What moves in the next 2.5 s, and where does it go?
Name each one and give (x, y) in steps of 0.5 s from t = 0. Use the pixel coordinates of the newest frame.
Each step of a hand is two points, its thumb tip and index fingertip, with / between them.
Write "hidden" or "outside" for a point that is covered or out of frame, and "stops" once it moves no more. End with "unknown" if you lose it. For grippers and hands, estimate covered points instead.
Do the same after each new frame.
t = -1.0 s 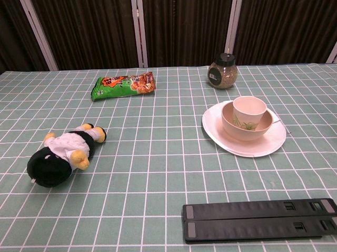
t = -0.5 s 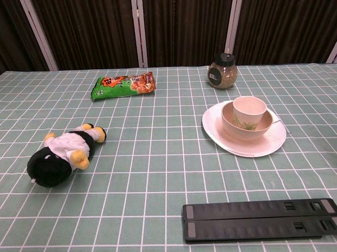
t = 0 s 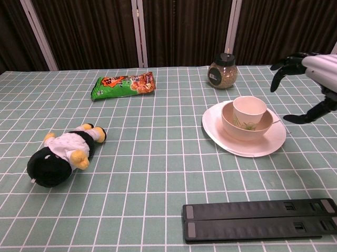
white cup with green plant print: (249, 114) (249, 114) (255, 105) (271, 83) (324, 109) hidden
five-fingered robot hand: (284, 118)/(272, 91) (269, 123)/(262, 104) (270, 114)/(267, 103) (287, 87)/(287, 81) outside outside

